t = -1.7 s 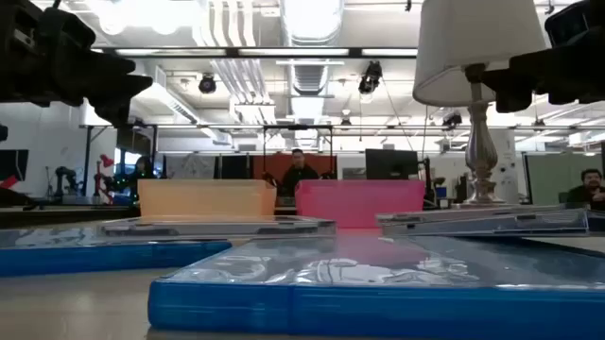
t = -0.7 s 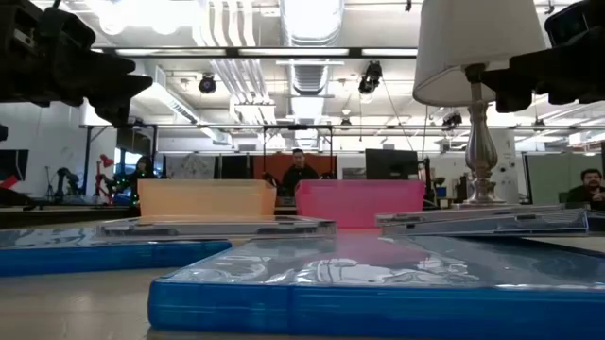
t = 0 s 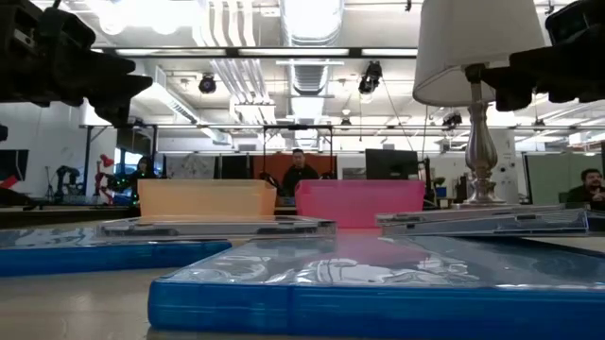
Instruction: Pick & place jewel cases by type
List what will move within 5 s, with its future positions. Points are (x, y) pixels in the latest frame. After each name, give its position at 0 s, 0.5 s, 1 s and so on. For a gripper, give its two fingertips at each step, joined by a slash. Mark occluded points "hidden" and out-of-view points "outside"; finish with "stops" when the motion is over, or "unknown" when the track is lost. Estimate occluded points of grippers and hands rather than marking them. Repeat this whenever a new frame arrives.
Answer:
clear CD jewel case: (484, 219) (484, 219) (484, 219) (484, 219) (484, 219) (484, 219) (484, 219) (484, 219) (496, 217) (474, 189) (443, 156)
robot's left gripper: (144, 82)/(129, 69) (144, 83)/(129, 69) (145, 49)/(135, 22) (156, 65)/(151, 42) (166, 40)/(166, 15) (219, 68)/(224, 40) (284, 112)/(291, 87) (369, 182)/(384, 165) (393, 217)/(411, 201) (386, 216)/(403, 202) (342, 100)/(356, 86)
robot's right gripper: (507, 60)/(481, 77) (473, 44)/(466, 77) (467, 41)/(460, 72) (446, 68)/(445, 98) (476, 148)/(496, 171) (521, 182)/(550, 210) (572, 208)/outside (554, 214)/(592, 247) (529, 208)/(562, 240) (507, 199)/(525, 218) (451, 128)/(452, 129)

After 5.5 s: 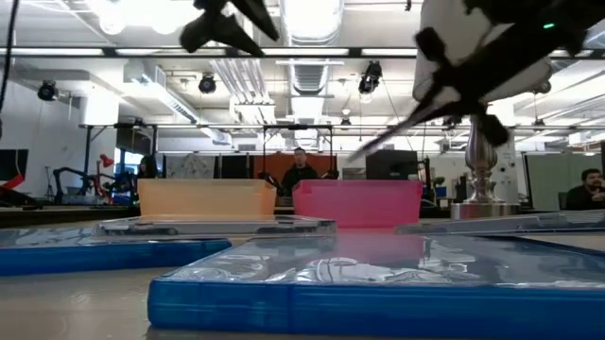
clear CD jewel case: (412, 122) (391, 155) (371, 189) (350, 222) stops
clear CD jewel case: (509, 225) (509, 225) (509, 225) (509, 225) (509, 225) (509, 225) (505, 219) (501, 211) (496, 204) (431, 94) (354, 141)
robot's left gripper: (259, 47)/(272, 31) (224, 47)/(235, 29) (203, 54)/(212, 37) (201, 57)/(204, 33) (270, 86)/(279, 59) (378, 138)/(401, 114) (417, 202)/(448, 185) (448, 227)/(482, 210) (382, 183)/(408, 170) (274, 13)/outside (225, 14)/outside
robot's right gripper: (400, 126)/(401, 127) (345, 168)/(346, 168) (348, 170)/(370, 175) (483, 136)/(519, 146) (603, 198)/outside (600, 230)/outside (569, 228)/(594, 253) (552, 224)/(578, 267) (532, 206)/(542, 223) (403, 87)/(404, 88) (345, 143)/(345, 144)

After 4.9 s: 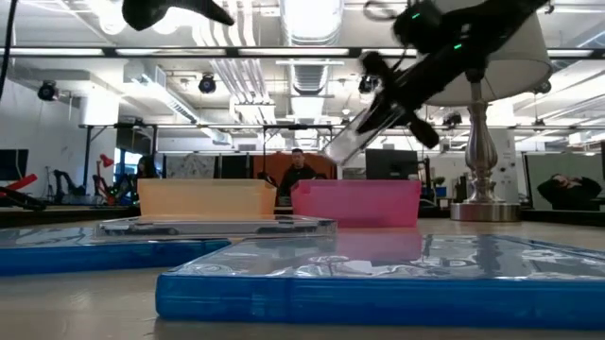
clear CD jewel case: (359, 132) (334, 174) (341, 190) (348, 217) stops
clear CD jewel case: (217, 227) (217, 227) (217, 227) (217, 227) (217, 227) (233, 221) (261, 203) (318, 123) (358, 113) (342, 155) (334, 181)
blue Blu-ray case: (90, 249) (90, 249) (90, 249) (90, 249) (90, 249) (99, 249) (113, 248) (120, 246) stops
blue Blu-ray case: (405, 277) (405, 277) (405, 277) (405, 277) (405, 277) (414, 277) (426, 277) stops
robot's left gripper: (232, 11)/outside (216, 24)/(230, 0) (214, 26)/(228, 3) (208, 33)/(221, 10) (99, 132)/(110, 105) (104, 224)/(121, 209) (137, 220)/(154, 206) (161, 115)/(178, 95) (181, 52)/(195, 29) stops
robot's right gripper: (355, 136)/(355, 137) (326, 180)/(327, 181) (335, 173)/(356, 182) (353, 120)/(374, 132) (337, 122)/(369, 162) (288, 221)/(330, 257) (264, 202)/(298, 238) (316, 130)/(317, 131) (370, 123)/(371, 123) (337, 167)/(338, 167) (334, 177)/(335, 178)

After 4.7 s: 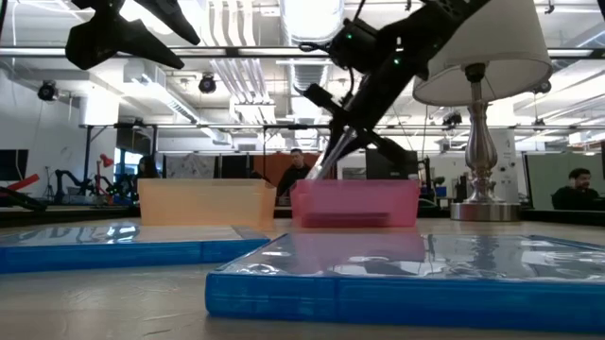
clear CD jewel case: (327, 166) (339, 191) (348, 211) stops
blue Blu-ray case: (123, 246) (123, 246) (123, 246) (123, 246) (123, 246) (124, 246) (130, 246) (134, 246) (137, 216) (149, 189) (193, 112)
robot's left gripper: (183, 55)/(197, 33) (183, 55)/(196, 34) (182, 57)/(196, 36) (54, 111)/(69, 84) outside outside outside/(36, 224) outside/(35, 203) outside/(42, 244) (33, 256)/(72, 220) (60, 84)/(82, 41)
robot's right gripper: (322, 169)/(322, 170) (324, 169)/(332, 174) (388, 153)/(409, 156) (358, 112)/(380, 137) (244, 149)/(273, 177) (220, 190)/(234, 206) (229, 213)/(237, 240) (214, 219)/(241, 245) (162, 170)/(193, 217) (151, 141)/(171, 172) (191, 93)/(192, 94)

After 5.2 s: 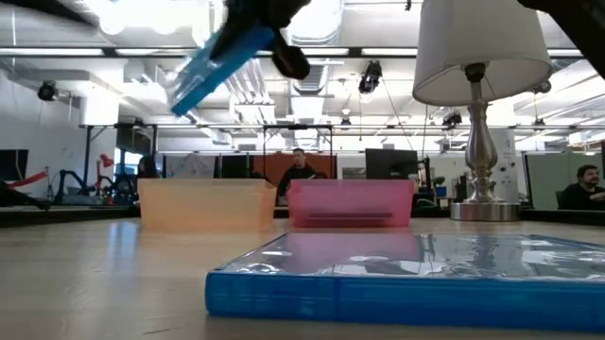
blue Blu-ray case: (217, 64) (220, 139) (201, 177) (205, 220) (205, 220) (205, 220) (205, 220) (205, 220) hidden (205, 220) (205, 220)
blue Blu-ray case: (431, 277) (431, 277) (431, 277) (431, 277) (431, 277) (431, 277) (431, 277) (431, 277) (431, 277) (450, 263) (459, 258)
robot's left gripper: (91, 8)/outside outside outside outside outside outside outside outside (316, 281)/(316, 281) (271, 237)/(271, 237) (304, 121)/(304, 121)
robot's right gripper: (215, 62)/(216, 63) (226, 137)/(227, 137) (204, 169)/(209, 174) (242, 135)/(262, 146) (347, 23)/(354, 48) (471, 66)/(462, 95) (449, 189)/(449, 189) (441, 209)/(441, 209) (475, 228)/(475, 228) (481, 195)/(481, 195) (497, 224)/(499, 226)

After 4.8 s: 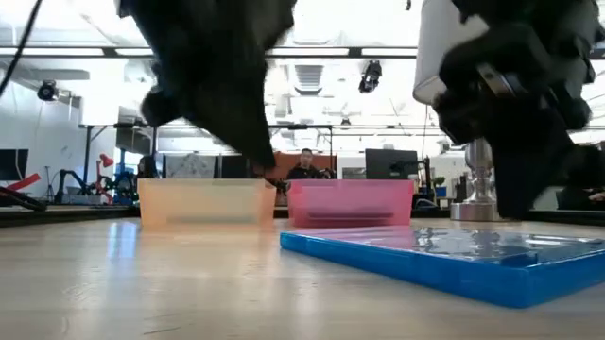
blue Blu-ray case: (205, 220) (205, 220) hidden hidden (205, 220) (205, 220) (205, 220) (205, 220) (207, 220) (214, 221) (218, 222)
blue Blu-ray case: (459, 258) (459, 258) (459, 258) (456, 240) (424, 204) (304, 91) (219, 134) (205, 184) (215, 187) (218, 205) (219, 215)
orange plastic bin: (207, 204) (207, 204) (207, 204) (207, 204) (207, 204) (207, 204) (207, 204) (207, 204) (208, 204) (215, 204) (219, 204)
robot's left gripper: (279, 156)/(280, 156) (296, 136)/(311, 115) (351, 222)/(393, 180) (419, 255)/(465, 216) (360, 168)/(396, 134) outside outside outside outside outside outside
robot's right gripper: (512, 217)/(512, 217) (490, 215)/(507, 235) (496, 228)/(523, 265) (476, 216)/(496, 264) (429, 205)/(436, 219) (273, 47)/(273, 48) (215, 134)/(215, 135) (202, 177)/(204, 179) (212, 175)/(226, 186) (266, 127)/(291, 137) (453, 43)/(453, 66)

